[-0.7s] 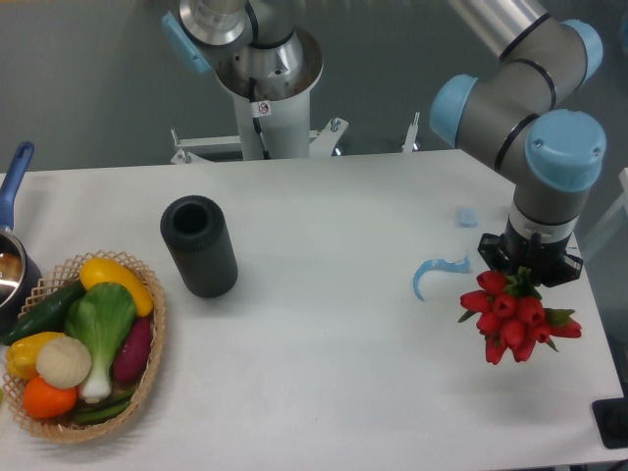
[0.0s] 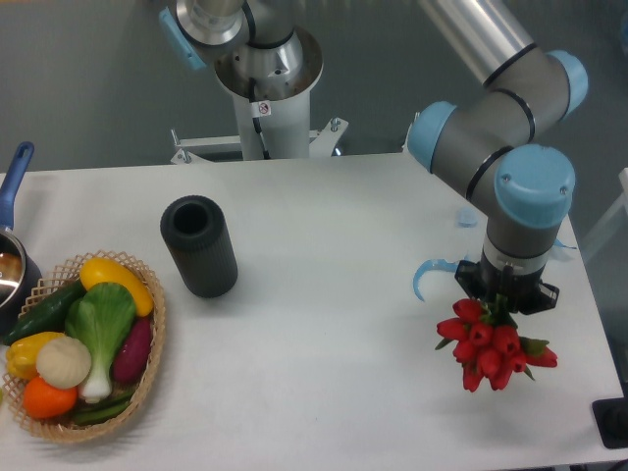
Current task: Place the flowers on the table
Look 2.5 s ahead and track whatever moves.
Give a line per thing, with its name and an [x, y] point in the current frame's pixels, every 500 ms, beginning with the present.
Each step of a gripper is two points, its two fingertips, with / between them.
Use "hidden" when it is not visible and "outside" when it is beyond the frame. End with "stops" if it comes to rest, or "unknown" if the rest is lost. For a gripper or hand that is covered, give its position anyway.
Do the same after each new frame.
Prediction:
red tulip bouquet: [494, 341] [487, 388] [454, 395] [436, 398] stops
gripper: [501, 309]/[494, 307] [500, 357]/[491, 354] [510, 374]/[453, 356] [527, 359]/[464, 343] [537, 326]/[474, 307] unknown

